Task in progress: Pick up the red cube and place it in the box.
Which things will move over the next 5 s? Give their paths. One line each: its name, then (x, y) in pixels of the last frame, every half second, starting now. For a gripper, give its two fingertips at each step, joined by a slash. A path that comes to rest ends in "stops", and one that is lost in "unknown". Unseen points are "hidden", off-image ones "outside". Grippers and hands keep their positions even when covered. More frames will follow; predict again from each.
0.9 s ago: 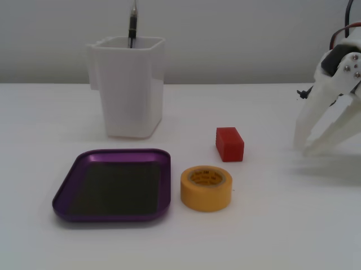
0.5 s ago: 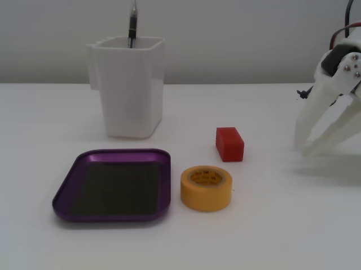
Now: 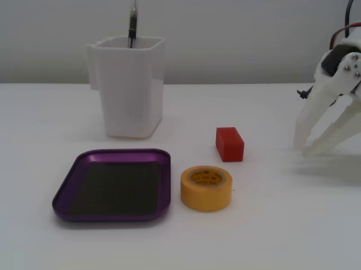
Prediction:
red cube: (230, 144) (230, 144) (230, 144) (230, 144) (230, 144) (239, 144) (226, 108) (204, 79) (168, 109) (131, 139) (124, 156)
gripper: (313, 169)/(313, 169) (312, 168)/(312, 167) (284, 74)/(277, 66) (248, 109)/(223, 107) (247, 140)/(221, 141) (248, 150)/(232, 152) (234, 103)/(227, 102) (182, 105)/(173, 102) (132, 147)/(125, 145) (136, 155)/(128, 153) (147, 155)/(134, 154)

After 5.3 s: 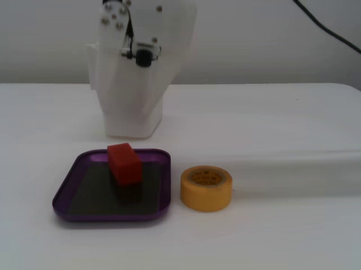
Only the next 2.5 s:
gripper: (140, 115)/(121, 111) outside (288, 5)/outside (298, 99)/(280, 89) (307, 146)/(291, 136) (312, 163)/(307, 160)

